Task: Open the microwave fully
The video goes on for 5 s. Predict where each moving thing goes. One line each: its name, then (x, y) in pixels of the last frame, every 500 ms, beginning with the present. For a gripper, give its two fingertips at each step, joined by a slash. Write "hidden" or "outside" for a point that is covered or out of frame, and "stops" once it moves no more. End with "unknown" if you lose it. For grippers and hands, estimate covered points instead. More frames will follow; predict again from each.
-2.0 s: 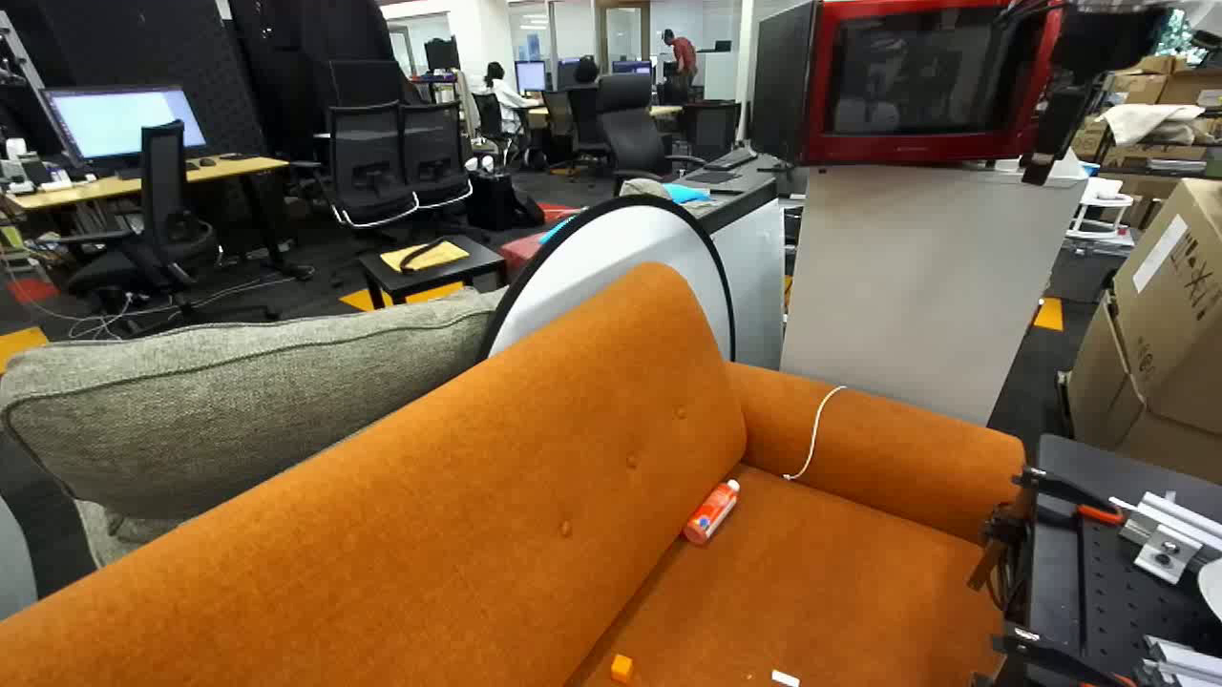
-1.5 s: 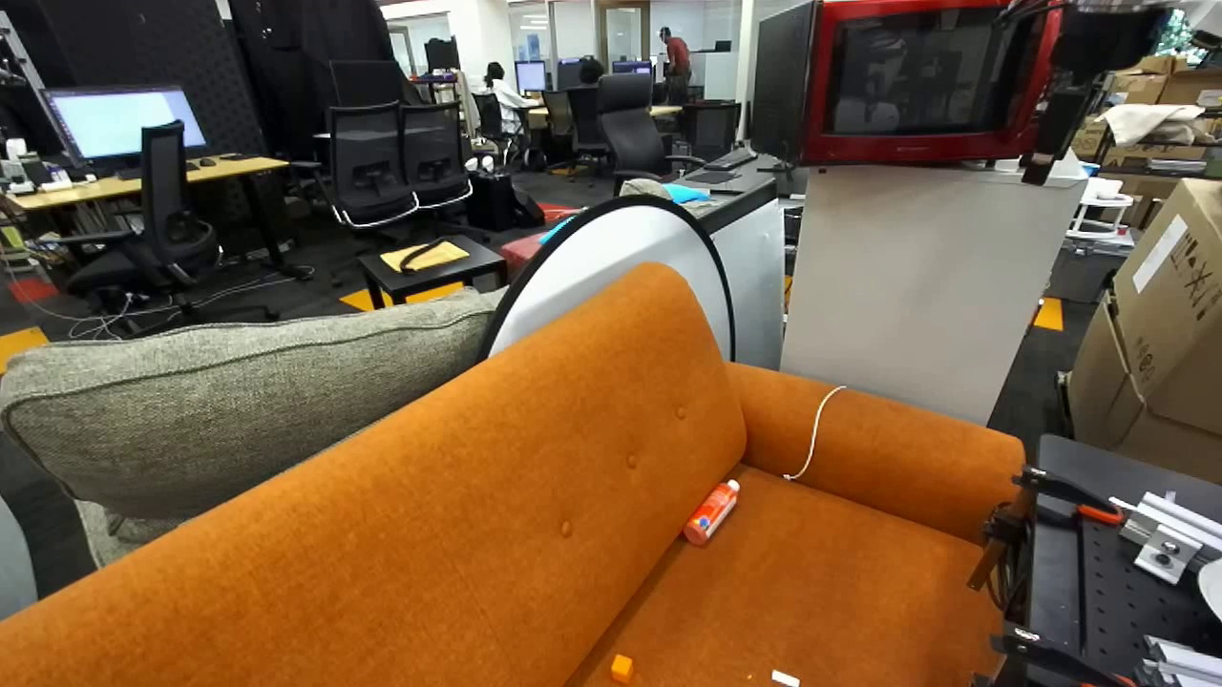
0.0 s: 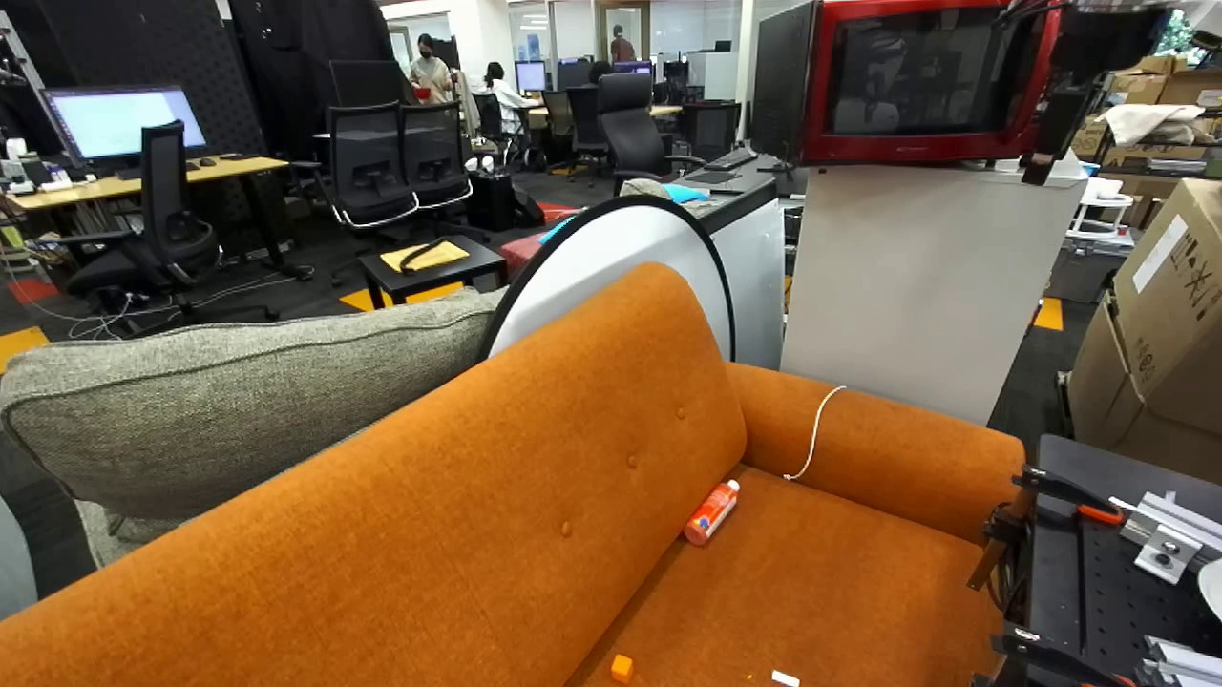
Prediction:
black robot gripper: (1033, 183)/(1025, 166) (1033, 183)/(1025, 166) (1033, 183)/(1025, 166) (1033, 183)/(1025, 166) (1033, 183)/(1025, 166) (1033, 183)/(1025, 166) (1033, 183)/(1025, 166) (1033, 183)/(1025, 166) (1039, 99)/(1057, 91) (1041, 40)/(1078, 40) (1044, 28)/(1081, 29)

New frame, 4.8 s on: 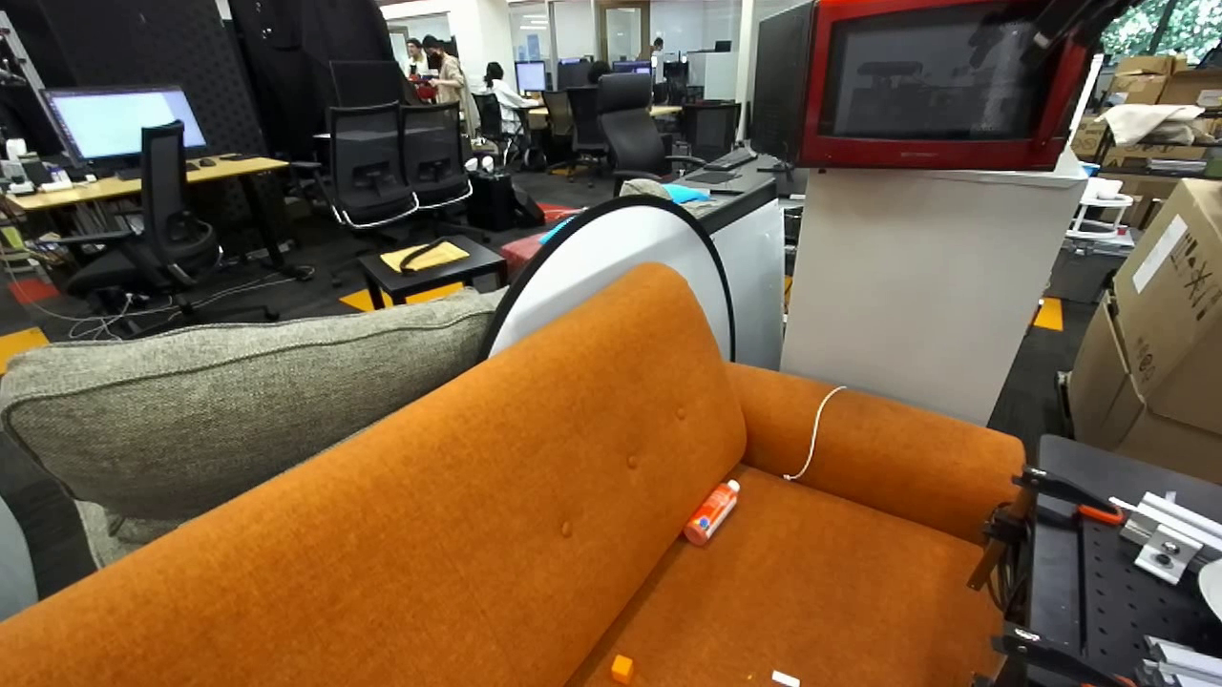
black robot gripper: (1039, 44)/(1077, 44) (1051, 5)/(1088, 6) (1055, 6)/(1090, 7) (1058, 10)/(1091, 11) (1060, 14)/(1092, 14) (1061, 16)/(1093, 17) (1061, 20)/(1093, 23) (1061, 26)/(1090, 29) (1069, 19)/(1090, 21) stops

